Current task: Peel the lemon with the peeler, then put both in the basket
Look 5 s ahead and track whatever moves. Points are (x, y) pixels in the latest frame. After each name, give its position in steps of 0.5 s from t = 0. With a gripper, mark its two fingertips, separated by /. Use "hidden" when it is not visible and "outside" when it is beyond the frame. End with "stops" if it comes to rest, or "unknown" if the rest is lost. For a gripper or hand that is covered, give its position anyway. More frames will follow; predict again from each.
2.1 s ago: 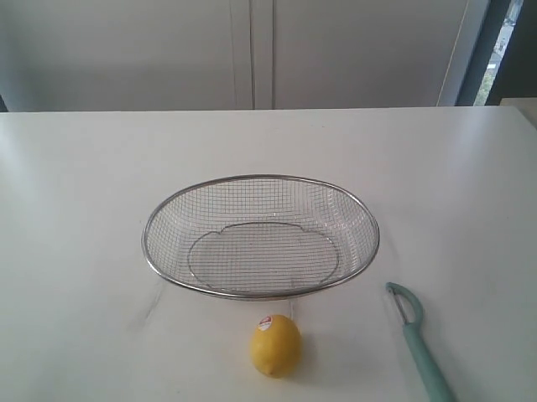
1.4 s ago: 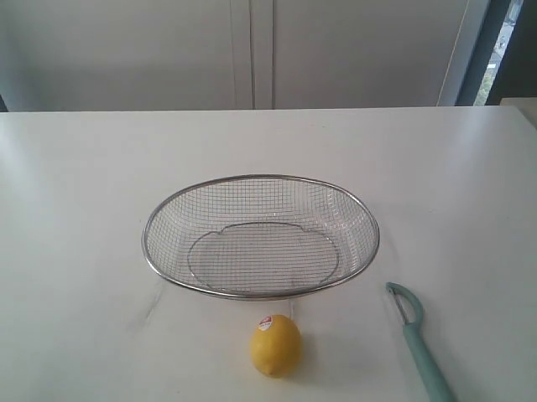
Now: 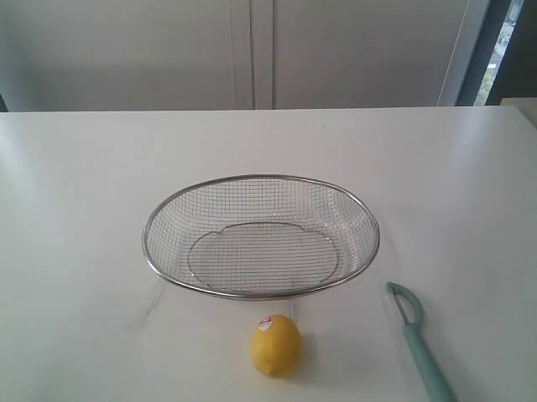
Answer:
robot's right gripper: outside outside (509, 202)/(509, 202) (469, 267)/(469, 267) (445, 287)/(445, 287) (413, 320)/(413, 320) (427, 354)/(427, 354) (417, 366)/(428, 363) (389, 357)/(440, 343) (405, 345)/(447, 331) (428, 358)/(468, 347)

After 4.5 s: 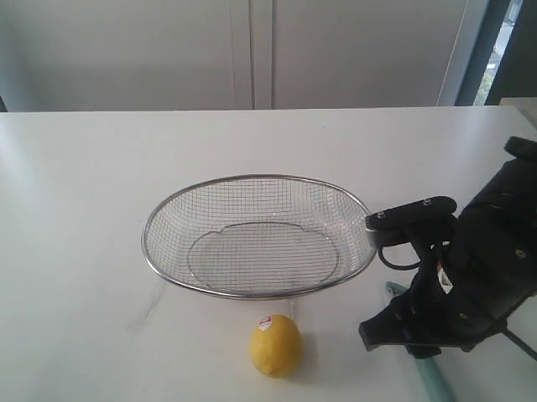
robot's right gripper: (405, 345)/(447, 331) (428, 358)/(468, 347) (395, 336)/(432, 328) (400, 355)/(438, 347) (402, 369)/(439, 361) (403, 369)/(440, 362) (403, 369)/(440, 362) (411, 386)/(449, 379) (403, 373)/(440, 366) (405, 373)/(441, 366) (406, 382)/(443, 375)

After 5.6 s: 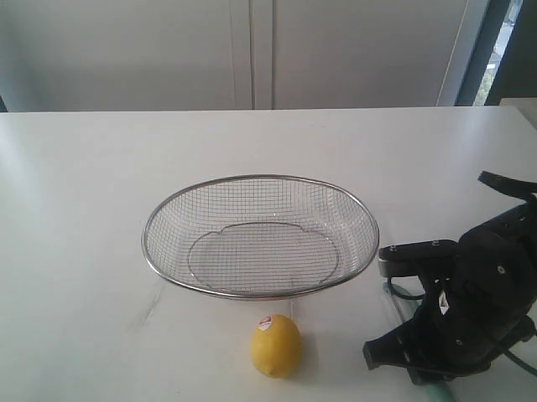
teal peeler: (419, 345) (430, 317) (467, 253) (496, 206) (496, 199) stops
robot's right gripper: (412, 379)/(436, 375) (414, 354)/(439, 351) (462, 290)/(490, 286) (476, 248)/(505, 243) stops

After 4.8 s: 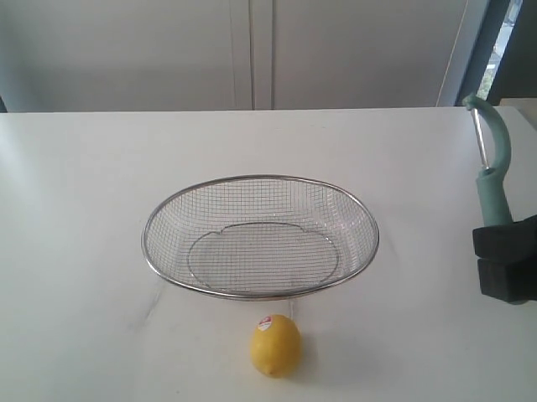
robot's left gripper: outside outside outside outside (119, 263)/(121, 266) (237, 313)/(238, 317) (367, 359)/(369, 364) (273, 313)/(276, 316) (258, 308)/(262, 310) (251, 334)/(290, 348) (245, 333)/(313, 355)

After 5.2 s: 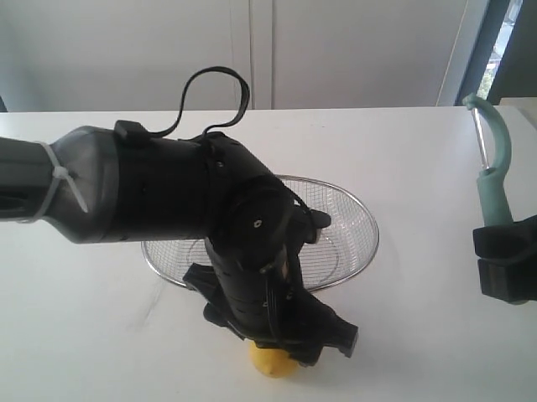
yellow lemon: (275, 345) (275, 345) (275, 345) (275, 345) (274, 345) (267, 350) (251, 299) (232, 235) (204, 206) (169, 200) (134, 194)
robot's left gripper: (248, 334)/(315, 355) (248, 343)/(314, 364) (253, 335)/(314, 361) (255, 339)/(311, 373) (259, 340)/(308, 372) (254, 343)/(303, 375) (264, 316)/(317, 346) (258, 246)/(296, 296) (122, 138)/(138, 199) (100, 149)/(121, 203) (135, 183)/(151, 236)

